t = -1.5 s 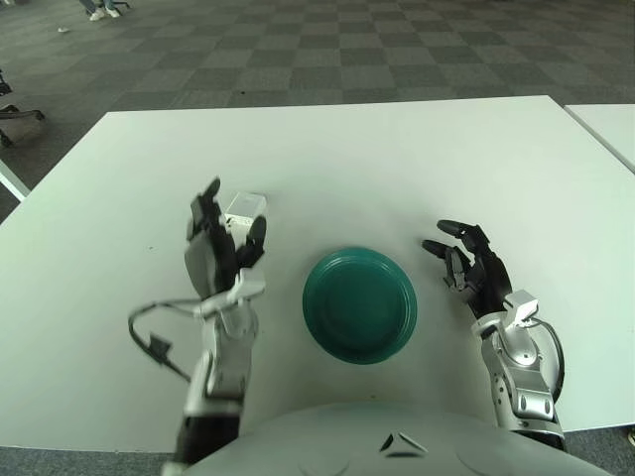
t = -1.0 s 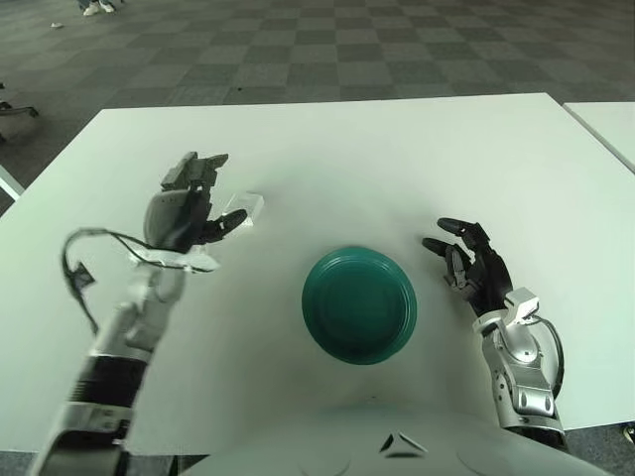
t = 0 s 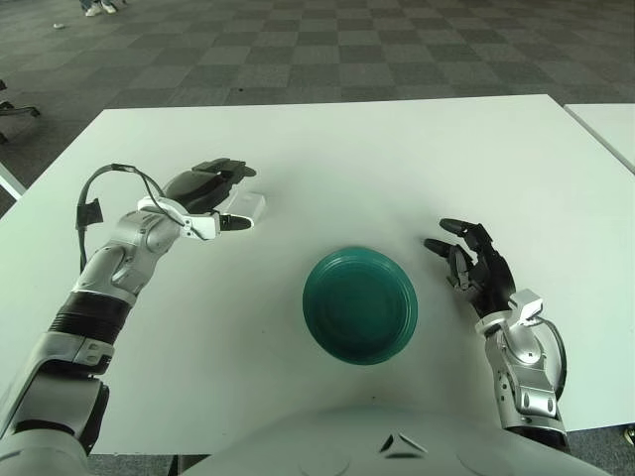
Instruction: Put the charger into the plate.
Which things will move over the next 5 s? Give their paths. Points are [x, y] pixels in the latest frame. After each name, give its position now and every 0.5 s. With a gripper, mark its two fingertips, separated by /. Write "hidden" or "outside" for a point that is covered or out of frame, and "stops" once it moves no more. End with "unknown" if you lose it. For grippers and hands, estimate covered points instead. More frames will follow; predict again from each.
left gripper: [251, 224]/[255, 173] [250, 222]/[255, 172] [249, 219]/[254, 172] [245, 219]/[250, 172] [241, 219]/[247, 174] [240, 223]/[247, 179] [241, 230]/[249, 186] [247, 233]/[255, 191] [253, 230]/[258, 191] [254, 225]/[256, 189] [254, 220]/[253, 186]
right gripper: [456, 248]/[440, 223] [457, 248]/[441, 223] [457, 248]/[442, 223] [457, 249]/[443, 223] [458, 250]/[445, 222] [460, 253]/[446, 224] [461, 255]/[448, 226] [463, 257]/[449, 228] stops

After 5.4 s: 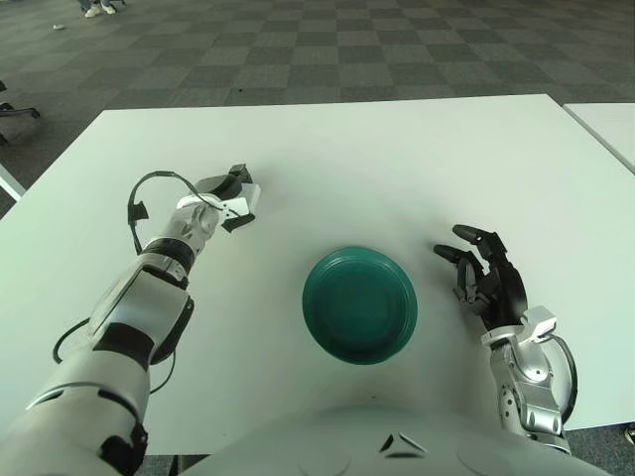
white charger: [243, 199] [249, 177] [254, 155] [299, 184] [334, 225] [354, 259] [360, 276] [361, 287] [360, 293] stops
left gripper: [254, 216]/[251, 183] [258, 197]/[260, 159] [263, 178]/[270, 135] [304, 209]/[318, 160] [332, 252]/[353, 205] [349, 286]/[375, 241] [353, 304]/[382, 257] [354, 315]/[386, 264] [353, 322]/[390, 263] [352, 310]/[383, 249] [351, 270]/[360, 214]
right gripper: [466, 260]/[452, 229] [466, 259]/[452, 228] [466, 258]/[452, 226] [466, 257]/[452, 226] [465, 257]/[452, 226] [464, 256]/[452, 225] [464, 253]/[454, 224] [464, 250]/[454, 222] stops

